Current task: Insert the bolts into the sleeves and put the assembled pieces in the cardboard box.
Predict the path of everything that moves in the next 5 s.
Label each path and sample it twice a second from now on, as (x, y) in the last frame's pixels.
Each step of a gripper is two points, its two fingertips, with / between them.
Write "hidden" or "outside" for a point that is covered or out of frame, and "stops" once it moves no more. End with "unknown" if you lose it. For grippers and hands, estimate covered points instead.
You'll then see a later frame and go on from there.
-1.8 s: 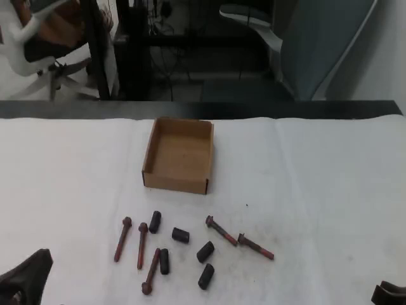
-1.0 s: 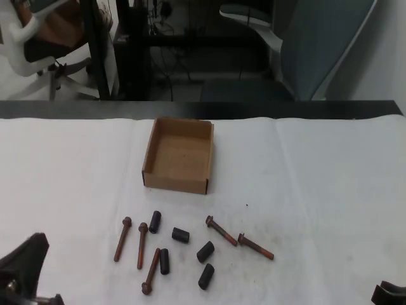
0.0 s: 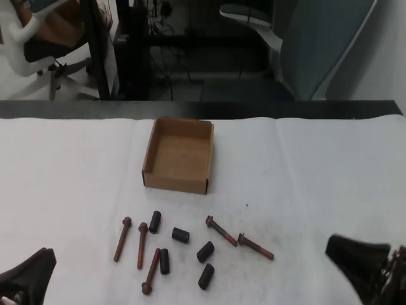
rusty bolt: (256, 247) (256, 247) (256, 247) (256, 247) (256, 247) (256, 247) (256, 247) (255, 248) (253, 255) (251, 255) (254, 185)
black sleeve: (206, 276) (206, 276) (206, 276) (206, 276) (206, 276) (206, 276) (206, 276) (206, 276) (203, 277) hidden (202, 217)
left gripper: (45, 249)/(53, 253) (61, 263)/(72, 268) (65, 250)/(76, 255) (87, 269)/(98, 273) (143, 259)/(156, 272) (178, 254)/(196, 268) (191, 273)/(209, 280) (196, 280)/(211, 287) (196, 281)/(208, 285) (193, 286)/(205, 289) (198, 230)/(208, 238)
right gripper: (327, 250)/(332, 237) (292, 301)/(299, 292) (296, 304)/(300, 298) (297, 300)/(303, 293) (289, 257)/(288, 248) (273, 236)/(279, 228) (256, 241)/(277, 237) (242, 241)/(260, 239) (240, 244)/(254, 240) (239, 244)/(252, 240) (245, 170)/(251, 160)

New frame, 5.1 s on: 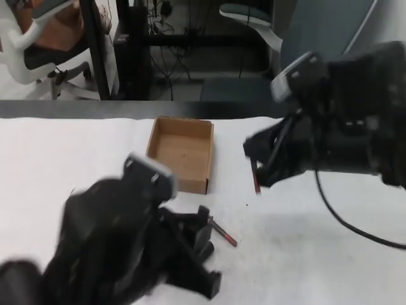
rusty bolt: (254, 167) (205, 163) (185, 155) (189, 149) (191, 151) (190, 133) (187, 147) (183, 147) (180, 146) hidden (151, 137)
black sleeve: (202, 217) (193, 201) (191, 192) (190, 188) (181, 177) (185, 182) (186, 187) (183, 186) (180, 185) hidden (151, 130)
left gripper: (199, 216)/(209, 225) (189, 201)/(201, 208) (186, 193)/(199, 200) (185, 189)/(198, 198) (176, 179)/(190, 186) (180, 184)/(193, 191) (180, 188)/(194, 197) (177, 187)/(191, 195) (174, 185)/(188, 194) (172, 179)/(186, 187) (154, 145)/(167, 151)
right gripper: (247, 152)/(251, 140) (198, 145)/(206, 130) (179, 134)/(188, 118) (181, 127)/(191, 113) (184, 128)/(195, 114) (183, 112)/(195, 99) (180, 125)/(191, 111) (178, 125)/(189, 111) (177, 125)/(187, 111) (175, 148)/(191, 133) (192, 189)/(209, 173)

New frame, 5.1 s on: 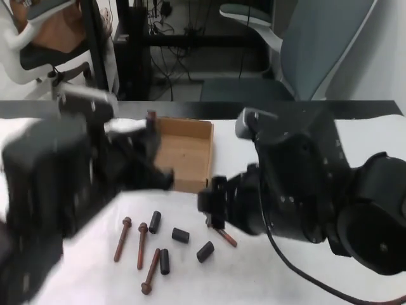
rusty bolt: (151, 137) hidden (176, 167) stops
black sleeve: (151, 130) hidden (176, 166) stops
rusty bolt: (122, 239) (122, 239) (122, 239) (122, 239) (122, 239) (122, 239) (122, 239) (122, 239) (129, 222) (137, 202) (147, 186)
black sleeve: (205, 252) (205, 252) hidden (200, 245) (200, 243) (202, 244) hidden hidden hidden hidden (163, 258)
left gripper: (146, 130)/(158, 135) (161, 137)/(164, 150) (170, 83)/(175, 105) (170, 93)/(175, 113) (156, 74)/(161, 92) (134, 89)/(140, 104) (119, 199)/(132, 196) (116, 235)/(129, 233) (125, 214)/(136, 217) (134, 183)/(145, 192) (146, 158)/(157, 172)
right gripper: (201, 201)/(216, 184) (197, 236)/(219, 233) (201, 264)/(223, 266) (196, 247)/(221, 257) (196, 246)/(218, 255) (197, 236)/(214, 237) (196, 182)/(207, 181) (192, 163)/(201, 159) (181, 198)/(190, 188) (168, 243)/(178, 228) (157, 274)/(168, 255)

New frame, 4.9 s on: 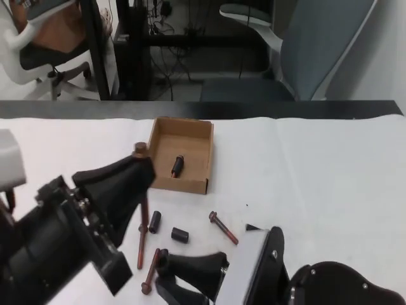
rusty bolt: (143, 186) (165, 190) (164, 183) (170, 194) (191, 187) (219, 140) (211, 150) (203, 160) (197, 168) stops
black sleeve: (163, 262) (162, 240) (167, 231) (171, 224) (191, 180) (219, 135) (211, 147) (203, 160) (197, 170) stops
black sleeve: (181, 235) hidden hidden hidden hidden (181, 235) (181, 235) (181, 235) (180, 230) (174, 205) (169, 179)
left gripper: (142, 158)/(152, 172) (162, 161)/(175, 174) (160, 153)/(173, 167) (165, 168)/(181, 188) (163, 188)/(194, 228) (155, 216)/(172, 256) (165, 224)/(176, 257) (175, 231)/(179, 257) (182, 232)/(181, 252) (175, 204)/(178, 222) (168, 176)/(175, 191)
right gripper: (158, 280)/(167, 260) (154, 251)/(170, 234) (159, 241)/(174, 225) (163, 232)/(178, 216) (184, 185)/(197, 172) (215, 134)/(225, 125) (206, 121)/(218, 112) (197, 109)/(211, 99) (191, 107)/(208, 98) (200, 148)/(218, 143) (208, 189)/(228, 188)

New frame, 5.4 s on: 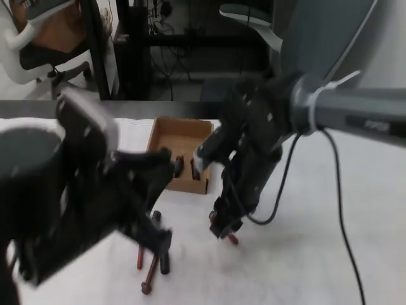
rusty bolt: (223, 228) (223, 228) (223, 226) (202, 129) (157, 159) (146, 171) (145, 172) (119, 179) (129, 128) (152, 128) (176, 144)
black sleeve: (165, 159) (152, 159) (151, 170) (148, 218) (154, 220) (154, 212) (148, 191) (118, 178) (128, 123) hidden hidden
left gripper: (162, 154)/(172, 167) (148, 158)/(160, 171) (148, 168)/(159, 181) (145, 216)/(158, 228) (151, 221)/(166, 233) (151, 213)/(166, 226) (144, 191)/(158, 203) (113, 172)/(128, 181) (124, 113)/(134, 124) (142, 102)/(152, 114) (158, 104)/(170, 117)
right gripper: (215, 222)/(236, 224) (213, 220)/(231, 229) (212, 218)/(224, 218) (190, 121)/(201, 111) (143, 150)/(154, 136) (132, 159)/(143, 145) (131, 162)/(143, 147) (161, 219)/(183, 202) (167, 266)/(187, 270) (163, 270)/(180, 275) (157, 265)/(172, 265)

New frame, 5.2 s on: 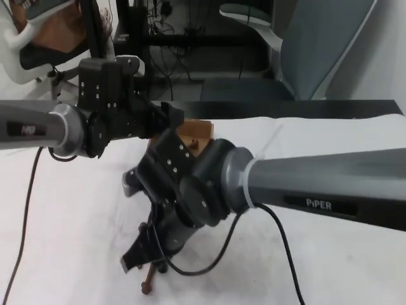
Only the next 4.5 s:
rusty bolt: (151, 272) (150, 272) (149, 271) (148, 271) (148, 272) (149, 273) hidden (153, 274) (160, 279) (171, 288)
left gripper: (165, 105)/(178, 119) (155, 148)/(169, 159) (146, 192)/(161, 198) (138, 240)/(154, 245) (137, 279)/(152, 287) (144, 281)/(155, 287) (152, 281)/(161, 291) (145, 278)/(159, 292) (153, 280)/(161, 293) (169, 283)/(166, 293)
right gripper: (155, 262)/(169, 261) (178, 233)/(191, 231) (201, 204)/(213, 202) (227, 181)/(238, 178) (247, 178)/(257, 173) (243, 170)/(254, 165) (241, 171)/(252, 166) (241, 171)/(251, 166) (239, 168)/(250, 163) (238, 165)/(249, 159)

